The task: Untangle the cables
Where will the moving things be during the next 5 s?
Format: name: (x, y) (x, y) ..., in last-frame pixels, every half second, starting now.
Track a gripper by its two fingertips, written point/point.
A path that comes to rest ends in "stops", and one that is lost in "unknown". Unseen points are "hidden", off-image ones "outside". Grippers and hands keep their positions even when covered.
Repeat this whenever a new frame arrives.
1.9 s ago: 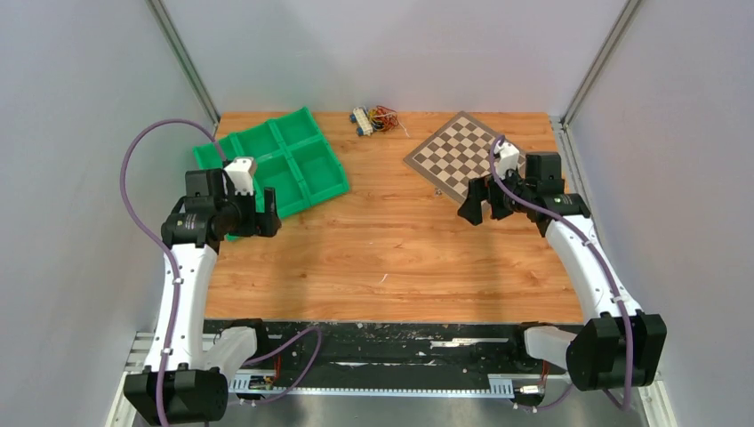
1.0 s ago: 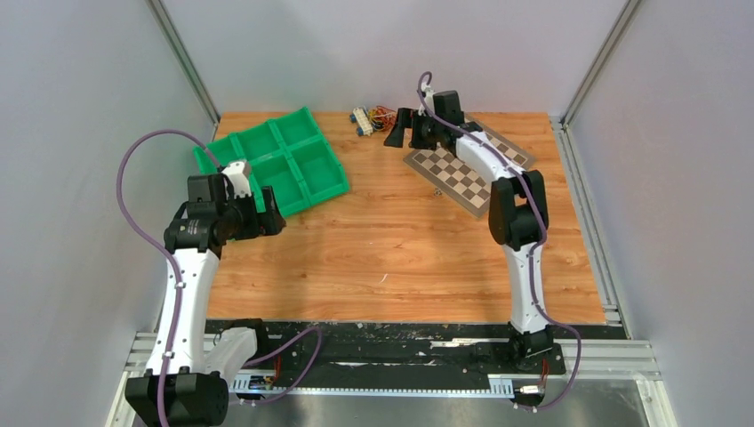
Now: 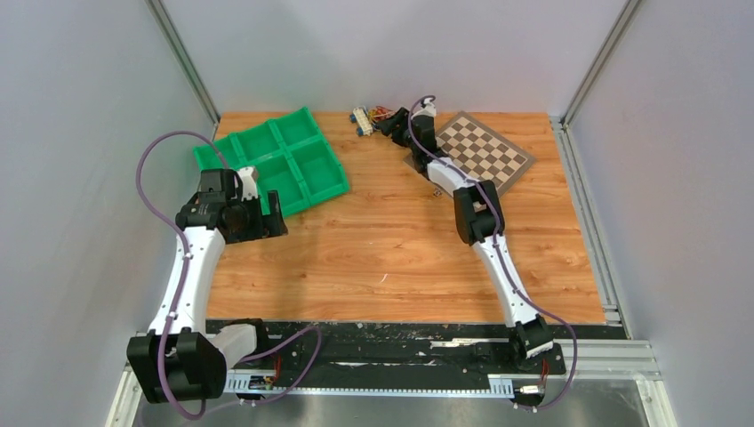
red cable: (383, 116) (384, 113) (396, 100) (382, 196) (375, 250) (377, 252) (380, 250) (402, 229) (405, 238) (392, 237) (384, 242)
thick black cable: (382, 120) (382, 119) (395, 111) (384, 207) (378, 261) (380, 260) (381, 255) (441, 241) (432, 242) (398, 251) (407, 246)
thin dark blue cable: (384, 120) (385, 119) (396, 111) (385, 206) (379, 259) (381, 259) (383, 255) (443, 240) (435, 241) (399, 249) (409, 245)
orange cable: (385, 119) (385, 118) (395, 112) (386, 205) (382, 257) (383, 258) (384, 254) (444, 236) (434, 235) (398, 244) (407, 241)
white cable: (389, 120) (386, 118) (388, 107) (385, 208) (384, 264) (384, 266) (387, 263) (455, 241) (448, 240) (409, 249) (416, 244)
yellow cable: (381, 120) (379, 119) (384, 116) (382, 214) (381, 270) (381, 271) (381, 269) (449, 249) (439, 246) (402, 254) (410, 255)
robot's left gripper: (254, 236)/(285, 231) (252, 233)/(284, 227) (257, 203)/(288, 205) (279, 200)/(305, 213) (335, 231)/(349, 248) (363, 247)/(371, 263) (371, 256)/(371, 257) (335, 234)/(335, 234) (318, 238)/(333, 257) (364, 231)/(380, 246) (385, 233)/(385, 233)
robot's right gripper: (383, 123)/(395, 129) (389, 124)/(390, 124) (405, 101)/(405, 100) (423, 232)/(437, 220) (421, 251)/(434, 245) (387, 254)/(399, 254) (387, 247)/(387, 247) (457, 211)/(458, 211) (445, 224)/(446, 224) (399, 227)/(399, 227) (406, 221)/(406, 222)

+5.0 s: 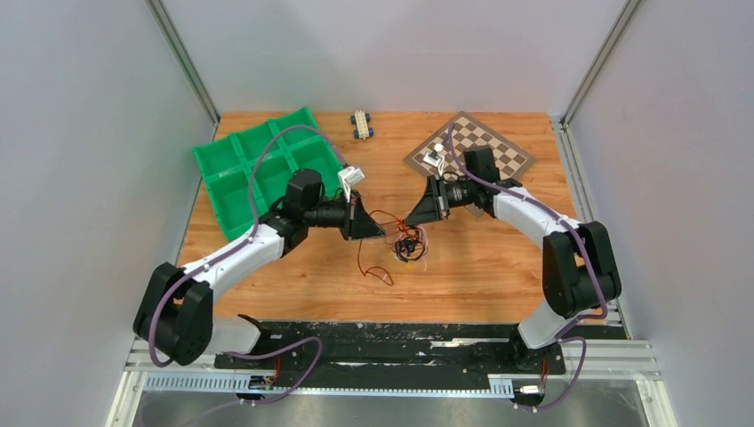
red cable: (384, 242) (345, 242) (363, 260) (348, 273) (348, 274) (319, 254) (284, 261) (308, 253) (345, 235) (333, 231) (287, 237)
thick black cable: (408, 247) (351, 241) (371, 253) (373, 278) (372, 277) (376, 236) (324, 252) (336, 256) (371, 240) (379, 225) (452, 225)
thin dark blue cable: (409, 245) (353, 239) (372, 252) (375, 277) (373, 276) (375, 234) (324, 252) (336, 256) (370, 239) (383, 227) (455, 224)
orange cable: (408, 241) (355, 236) (374, 250) (379, 273) (379, 274) (401, 237) (405, 261) (397, 274) (412, 267) (404, 262) (435, 248)
white cable: (416, 244) (362, 238) (379, 251) (391, 272) (395, 277) (435, 236) (495, 242) (469, 254) stops
yellow cable: (410, 255) (356, 244) (376, 256) (390, 285) (395, 285) (428, 239) (497, 243) (473, 256) (469, 253) (469, 252) (474, 257)
robot's left gripper: (384, 232)/(384, 232) (354, 229)/(354, 229) (371, 243)/(371, 243) (347, 260)/(347, 260) (343, 261)/(343, 261) (315, 238)/(315, 238) (272, 246)/(272, 246) (319, 237)/(319, 237) (355, 213)/(355, 213) (340, 211)/(340, 211) (286, 220)/(286, 220)
robot's right gripper: (406, 221)/(407, 221) (439, 211)/(448, 211) (402, 238)/(414, 233) (395, 248)/(408, 243) (385, 266)/(391, 263) (452, 223)/(453, 223) (503, 225)/(504, 225) (454, 234)/(469, 224) (384, 254)/(390, 238) (392, 242)/(392, 242) (481, 239)/(482, 239)

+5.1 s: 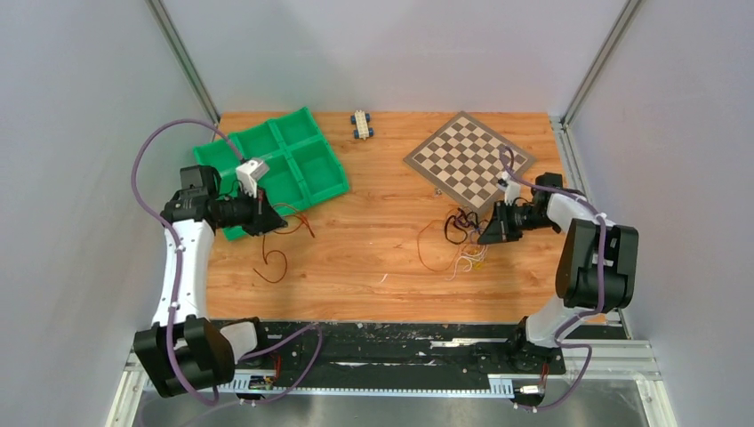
red cable: (280, 238) (339, 258) (348, 261) (349, 267) (346, 269) (315, 209) (285, 149) (276, 124) (292, 133) (308, 149) (316, 170)
thick black cable: (463, 225) (443, 232) stops
thin dark blue cable: (465, 224) (444, 231) stops
robot's left gripper: (288, 223)/(288, 223) (328, 210)/(335, 218) (322, 229)/(334, 256) (336, 226)/(340, 256) (336, 251)/(337, 263) (331, 247)/(331, 247) (277, 145)/(277, 145) (257, 91)/(257, 91) (272, 97)/(272, 97) (302, 134)/(302, 134) (315, 155)/(315, 155)
robot's right gripper: (478, 241)/(479, 241) (432, 236)/(443, 224) (435, 243)/(448, 231) (435, 246)/(449, 235) (437, 249)/(450, 238) (438, 249)/(451, 237) (442, 240)/(456, 226) (442, 241)/(457, 227) (442, 242)/(457, 230) (442, 243)/(457, 232) (445, 245)/(459, 236)

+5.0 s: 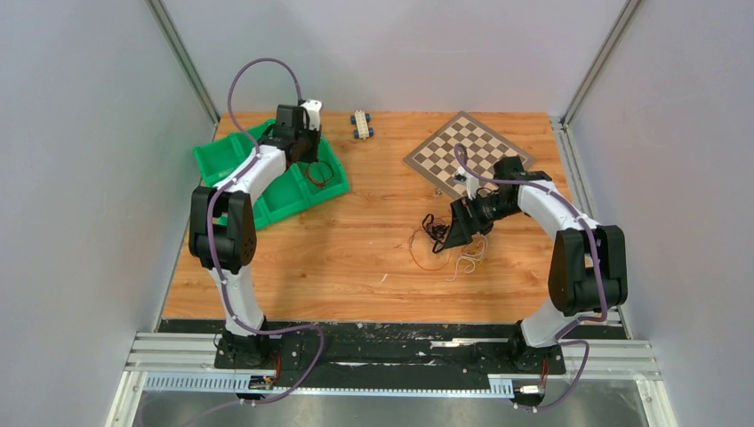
thick black cable: (438, 234) (438, 234) (438, 234) (438, 234) (438, 234) (439, 236) (439, 236) (430, 236) (418, 235) (407, 232) (392, 231)
thin dark blue cable: (439, 232) (439, 232) (439, 232) (439, 232) (439, 232) (441, 234) (441, 234) (430, 221) (419, 206) (399, 175) (374, 154)
robot's left gripper: (316, 154)/(316, 154) (327, 157)/(327, 157) (308, 167)/(326, 169) (318, 136)/(342, 152) (404, 221)/(416, 233) (427, 221)/(438, 228) (435, 230)/(435, 230) (440, 218)/(440, 218) (423, 185)/(423, 185) (362, 104)/(362, 104) (302, 43)/(302, 43)
robot's right gripper: (445, 245)/(459, 236) (449, 244)/(464, 235) (449, 244)/(464, 236) (458, 247)/(474, 234) (458, 252)/(476, 243) (472, 255)/(488, 250) (467, 251)/(481, 246) (430, 227)/(444, 221) (421, 243)/(429, 241) (421, 245)/(430, 242) (425, 253)/(438, 247)

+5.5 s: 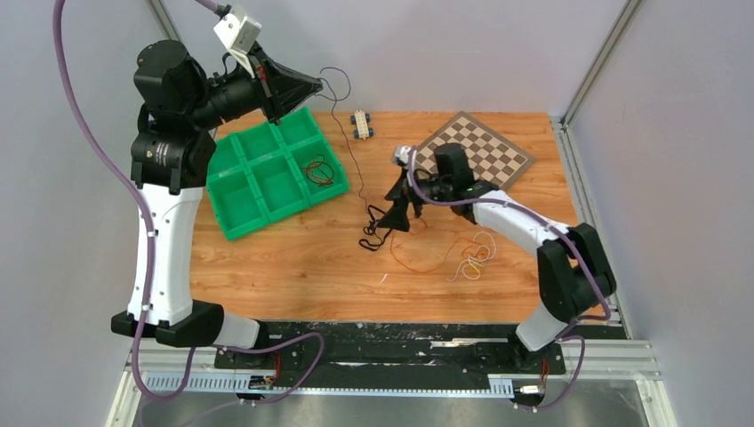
thick black cable: (376, 230) (383, 239) (390, 245) (392, 245) (392, 245) (392, 245) (392, 245) (392, 245) (392, 245) (392, 245) (383, 216)
thin dark blue cable: (346, 132) (287, 98) (237, 71) (257, 94) (256, 115) (258, 104) (266, 131) (271, 176) (277, 193) stops
orange cable: (426, 251) (433, 255) (440, 259) stops
robot's left gripper: (321, 82)/(321, 82) (255, 2)/(255, 2) (211, 20)/(211, 20) (241, 78)/(241, 78) (250, 113)/(250, 113) (241, 75)/(241, 75) (248, 95)/(248, 95) (264, 156)/(264, 156) (256, 176)/(275, 177) (321, 182)/(335, 202) (376, 246)/(384, 253)
robot's right gripper: (378, 223)/(386, 199) (369, 238)/(373, 234) (383, 235)/(388, 232) (389, 233)/(395, 230) (391, 233)/(397, 230) (391, 233)/(397, 230) (391, 232)/(398, 229) (392, 234)/(398, 230) (394, 238)/(402, 233) (408, 229)/(416, 222) (422, 244)/(434, 240)

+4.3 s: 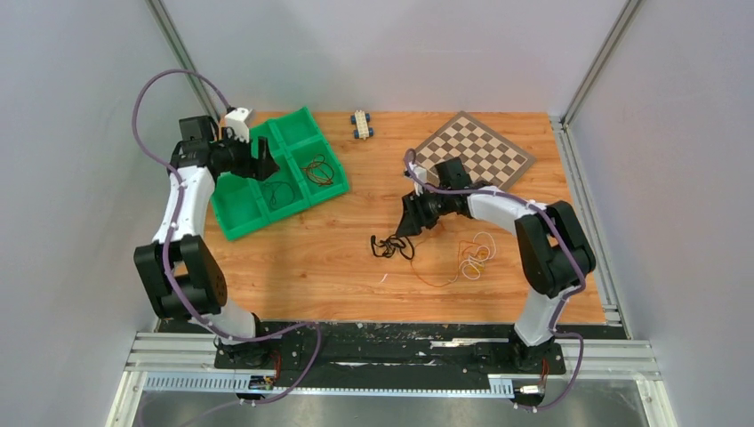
thick black cable: (392, 245) (390, 239) (375, 190) (330, 142) (280, 103) (278, 92) (276, 82) (275, 81) (286, 124) (288, 124) (291, 128)
robot's left gripper: (258, 161)/(281, 168) (366, 228)/(377, 248) (378, 228)/(378, 228) (317, 76)/(317, 76) (273, 80)/(273, 80) (263, 77)/(263, 77) (259, 67)/(259, 67) (255, 55)/(255, 55) (269, 98)/(269, 98) (273, 104)/(273, 104) (267, 109)/(288, 111)
robot's right gripper: (397, 234)/(405, 228) (421, 242)/(431, 236) (424, 245)/(434, 241) stops

